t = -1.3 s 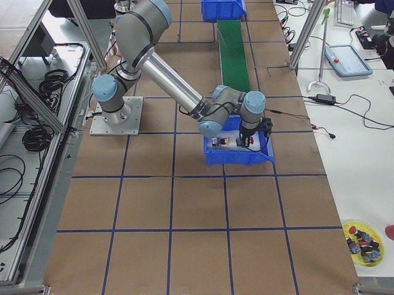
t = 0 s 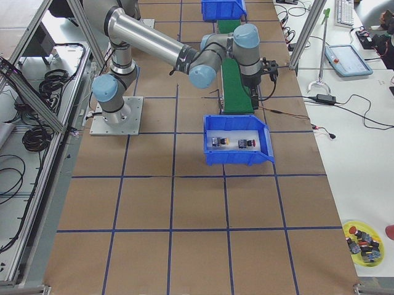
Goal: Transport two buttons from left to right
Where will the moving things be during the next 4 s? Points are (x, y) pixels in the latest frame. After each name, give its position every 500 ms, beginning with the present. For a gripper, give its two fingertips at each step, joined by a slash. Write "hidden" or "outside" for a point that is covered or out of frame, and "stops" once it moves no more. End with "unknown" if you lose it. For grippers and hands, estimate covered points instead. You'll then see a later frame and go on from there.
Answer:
robot's right gripper: (255, 95)/(256, 110) (238, 61)/(237, 75) (219, 40)/(218, 52) (213, 37)/(212, 49) (212, 38)/(211, 50) stops

